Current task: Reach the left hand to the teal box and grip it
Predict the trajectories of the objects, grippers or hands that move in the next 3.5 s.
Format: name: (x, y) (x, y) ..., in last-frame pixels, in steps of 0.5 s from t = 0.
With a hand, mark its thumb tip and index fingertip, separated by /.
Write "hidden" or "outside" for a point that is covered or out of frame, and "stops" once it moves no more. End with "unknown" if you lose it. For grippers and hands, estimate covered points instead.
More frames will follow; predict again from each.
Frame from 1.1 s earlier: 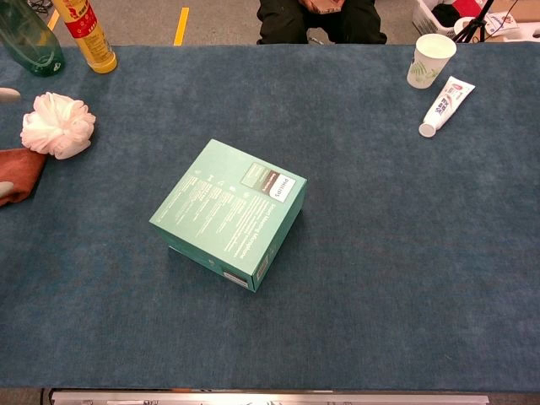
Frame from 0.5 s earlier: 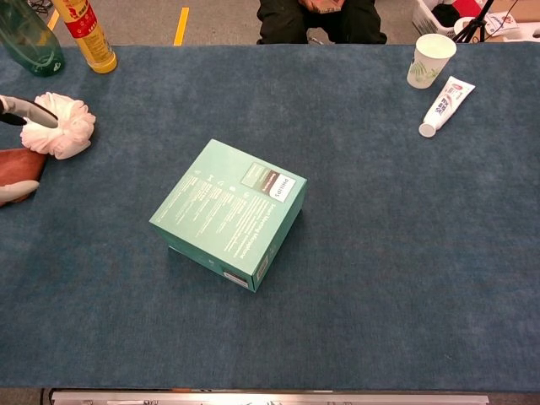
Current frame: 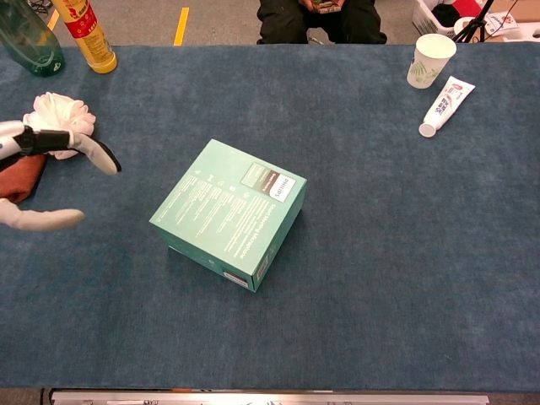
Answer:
white and black robot hand: (83, 216)/(114, 172) (130, 243)/(167, 204) (172, 239)/(207, 215) (192, 239)/(223, 224) (194, 242)/(227, 226) (196, 255)/(231, 238) stops

